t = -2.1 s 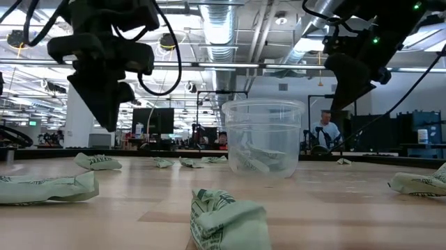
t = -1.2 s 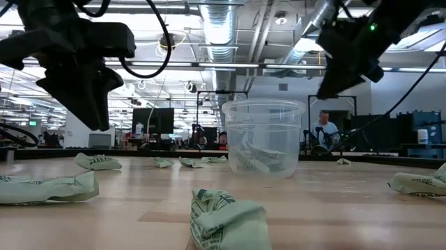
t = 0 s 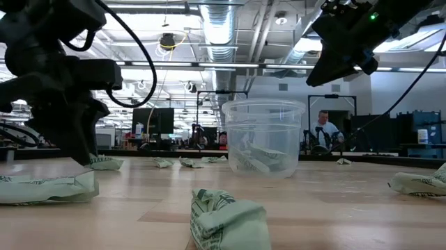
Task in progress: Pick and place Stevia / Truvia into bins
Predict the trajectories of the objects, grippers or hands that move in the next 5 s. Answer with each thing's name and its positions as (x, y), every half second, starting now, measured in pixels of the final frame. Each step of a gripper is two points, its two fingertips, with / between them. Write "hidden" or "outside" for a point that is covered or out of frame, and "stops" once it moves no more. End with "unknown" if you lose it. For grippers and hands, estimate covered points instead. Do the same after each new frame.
green sweetener packet: (100, 162) (100, 163) (159, 109) (219, 54) (240, 57) (249, 52) (256, 53) (267, 84) (267, 149) (267, 162) (267, 162)
robot's left gripper: (94, 164)/(87, 166) (96, 170)/(93, 172) (138, 132)/(138, 132) (223, 41)/(222, 41) (239, 73)/(238, 72) (244, 60)/(243, 60) (253, 69)/(253, 69) (261, 84)/(260, 83) (249, 89)/(243, 84) (190, 90)/(182, 86) (174, 108)/(168, 106)
robot's right gripper: (308, 84)/(311, 85) (308, 82)/(311, 83) (307, 81)/(310, 81) (307, 80)/(310, 81) (306, 80)/(310, 80) (305, 81)/(308, 82) (304, 81)/(308, 82) (305, 82)/(308, 82) (305, 82)/(308, 83) (305, 83)/(308, 84) (306, 108)/(310, 109)

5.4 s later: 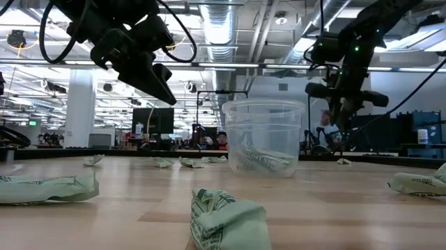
green sweetener packet: (344, 162) (343, 162) (343, 162) (335, 154) (317, 133) (298, 113) (271, 92) (257, 115) (255, 156) stops
robot's left gripper: (175, 102)/(170, 100) (173, 101)/(167, 98) (174, 101)/(168, 99) (174, 101)/(168, 99) (175, 102)/(170, 101) (163, 116)/(160, 118) (158, 120)/(153, 121) (157, 147)/(148, 149) (159, 154)/(148, 158) (167, 161)/(154, 168) (151, 169)/(147, 170)
robot's right gripper: (331, 126)/(336, 127) (335, 139)/(344, 140) (330, 146)/(344, 149) (335, 165)/(347, 167) (337, 164)/(338, 164) (300, 121)/(300, 121) (267, 72)/(267, 73) (256, 96)/(257, 98) (258, 85)/(259, 91) (263, 78)/(263, 83) (261, 76)/(265, 78)

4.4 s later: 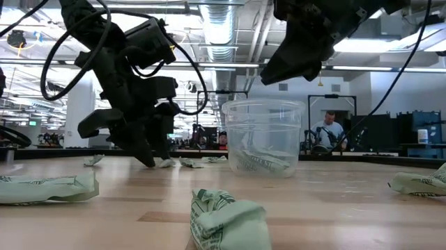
green sweetener packet: (164, 163) (162, 162) (149, 161) (194, 74) (232, 50) (249, 83) (248, 110) (247, 136) (246, 147) stops
robot's left gripper: (167, 161)/(153, 168) (156, 167)/(149, 170) (142, 166)/(141, 166) (194, 74)/(194, 74) (234, 52)/(234, 52) (248, 86)/(248, 86) (249, 89)/(245, 86) (208, 80)/(202, 76) (179, 99)/(171, 95) stops
robot's right gripper: (262, 77)/(263, 82) (261, 76)/(265, 78) (263, 78)/(266, 80) (285, 90)/(290, 89) (297, 99)/(302, 97) (311, 105)/(316, 102) (309, 104)/(314, 102) (310, 120)/(315, 117) (286, 131)/(291, 132) (277, 131)/(284, 134) (274, 154)/(285, 157)

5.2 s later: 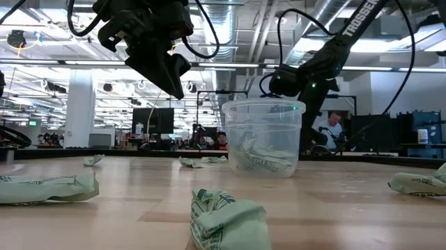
green sweetener packet: hidden hidden hidden (273, 131) (266, 104) (261, 99) (272, 147) stops
robot's left gripper: (182, 97)/(174, 94) (175, 105)/(169, 104) (148, 118)/(141, 117) (115, 124)/(108, 124) (104, 134)/(96, 136) (88, 149)/(80, 152) (89, 149)/(81, 152) (111, 130)/(101, 131) (108, 122)/(95, 121) (95, 158)/(81, 161) (100, 162)/(87, 164)
robot's right gripper: (276, 162)/(286, 164) (278, 162)/(281, 162) (272, 151)/(272, 151) (272, 122)/(272, 122) (274, 99)/(274, 99) (264, 86)/(264, 86) (277, 88)/(277, 92) (334, 79)/(336, 78) (332, 97)/(334, 98) (321, 94)/(324, 94) (321, 93)/(323, 94)

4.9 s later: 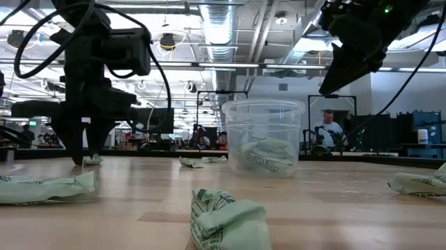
green sweetener packet: (93, 160) (105, 160) (141, 129) (194, 78) (240, 63) (251, 72) (261, 128) (263, 142) stops
robot's left gripper: (95, 163)/(81, 166) (105, 160)/(104, 160) (119, 149)/(119, 149) (193, 72)/(193, 72) (239, 68)/(239, 68) (250, 71)/(250, 71) (245, 83)/(241, 82) (177, 85)/(169, 83) (158, 113)/(150, 111) (156, 116)/(148, 113) (161, 113)/(153, 111)
robot's right gripper: (321, 94)/(324, 94) (318, 91)/(321, 91) (311, 89)/(315, 90) (312, 111)/(315, 110) (312, 113)/(315, 111) (309, 112)/(312, 110) (307, 109)/(310, 107) (306, 108)/(309, 107) (280, 112)/(282, 113) (272, 130)/(274, 132) (263, 141)/(269, 144)

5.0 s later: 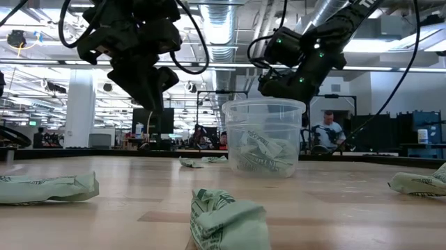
robot's left gripper: (161, 113)/(153, 111) (163, 112)/(156, 110) (164, 112)/(157, 109) (163, 114)/(156, 111) (159, 131)/(151, 130) (167, 126)/(160, 125) (170, 123)/(164, 122) (170, 123)/(164, 122) (172, 121)/(166, 120) (174, 123)/(169, 123) (189, 119)/(188, 119)
robot's right gripper: (263, 141)/(269, 144) (263, 141)/(269, 144) (263, 141)/(268, 143) (260, 160)/(265, 161) (256, 162)/(261, 162) (262, 161)/(263, 161) (254, 147)/(254, 147) (260, 157)/(264, 156) (262, 166)/(267, 163) (264, 155)/(264, 155) (251, 88)/(251, 88)

